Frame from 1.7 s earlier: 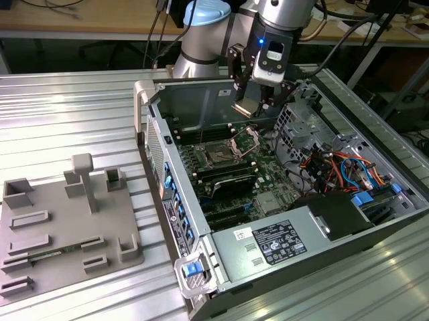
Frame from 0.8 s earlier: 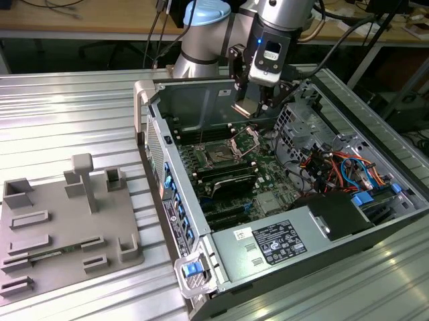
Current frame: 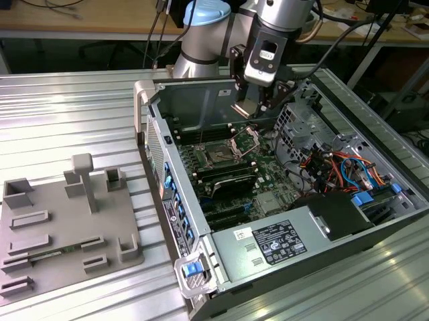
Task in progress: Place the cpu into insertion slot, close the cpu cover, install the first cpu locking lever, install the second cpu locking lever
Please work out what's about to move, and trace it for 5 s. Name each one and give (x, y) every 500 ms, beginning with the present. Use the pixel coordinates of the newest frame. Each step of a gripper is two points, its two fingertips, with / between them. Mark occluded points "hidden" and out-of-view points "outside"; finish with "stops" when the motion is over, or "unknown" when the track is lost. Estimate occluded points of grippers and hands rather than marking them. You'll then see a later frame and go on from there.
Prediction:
square CPU chip: (245, 108) (245, 109) (245, 109) (245, 109) (244, 110) (244, 110) (243, 112) (242, 113) (242, 115) (240, 120) (239, 123)
gripper: (258, 113)/(242, 100) (257, 114)/(242, 100) (257, 115)/(243, 100) (257, 115)/(243, 101) (256, 116)/(244, 101) (256, 117)/(244, 102) (256, 117)/(244, 102) (255, 118)/(244, 103) (253, 121)/(242, 106) (251, 125)/(241, 110) (250, 129)/(239, 113)

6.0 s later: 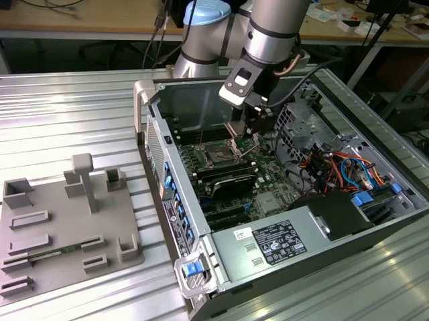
square CPU chip: (236, 128) (236, 129) (236, 129) (235, 129) (235, 130) (232, 132) (229, 133) stops
gripper: (247, 134)/(237, 119) (247, 135)/(237, 120) (246, 135)/(237, 120) (246, 135)/(237, 120) (246, 136)/(236, 121) (244, 138)/(234, 123) (240, 138)/(231, 124) stops

